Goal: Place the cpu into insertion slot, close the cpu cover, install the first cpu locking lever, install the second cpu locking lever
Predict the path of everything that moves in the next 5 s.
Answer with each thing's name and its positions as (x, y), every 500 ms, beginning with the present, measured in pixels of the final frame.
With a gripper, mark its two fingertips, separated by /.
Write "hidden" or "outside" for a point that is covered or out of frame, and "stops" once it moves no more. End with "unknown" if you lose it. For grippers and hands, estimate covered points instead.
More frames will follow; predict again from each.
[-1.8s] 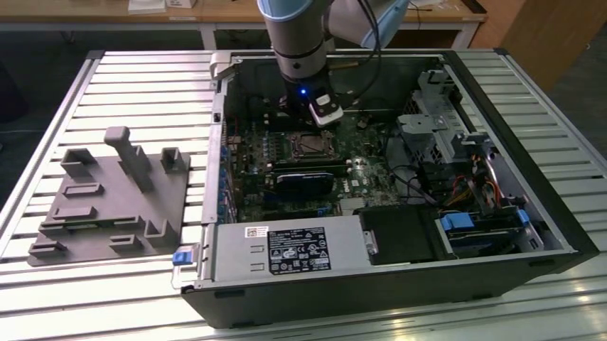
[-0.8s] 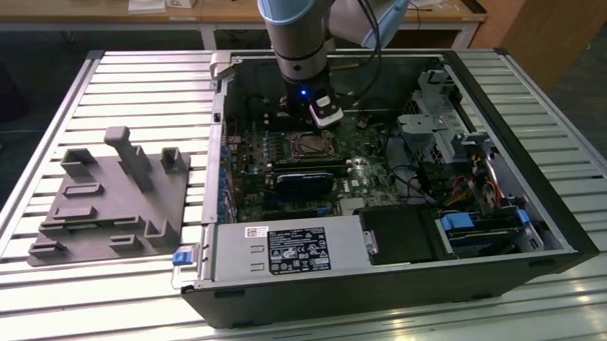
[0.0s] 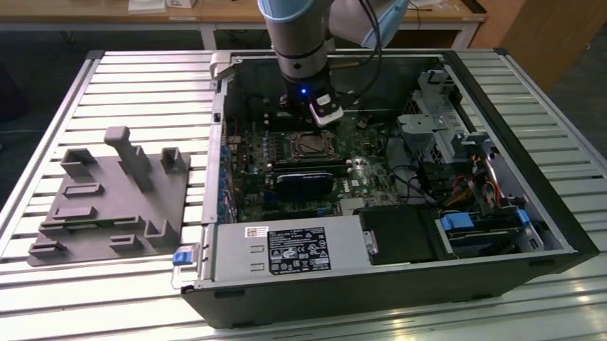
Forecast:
gripper: (317, 131)/(317, 131) (318, 130)/(317, 130) (318, 128)/(318, 128) (318, 125)/(318, 125) (319, 125)/(318, 125) (319, 126)/(318, 126) (318, 131)/(318, 131) (319, 137)/(318, 137) (316, 141)/(316, 141) (313, 143)/(312, 143) (311, 145)/(311, 145)

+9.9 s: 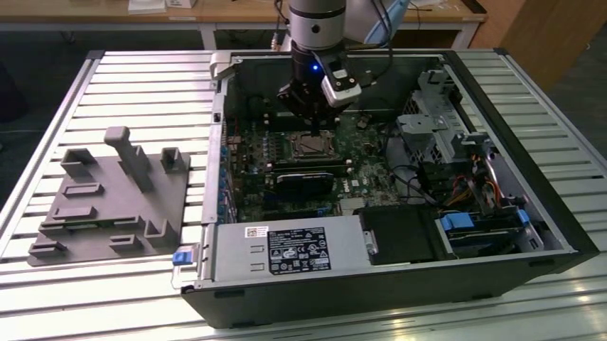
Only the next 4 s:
gripper: (316, 138)/(315, 138) (316, 141)/(316, 141) (317, 147)/(317, 147) (318, 152)/(317, 152) (317, 155)/(317, 155) (316, 156)/(315, 156) (313, 158)/(313, 158) stops

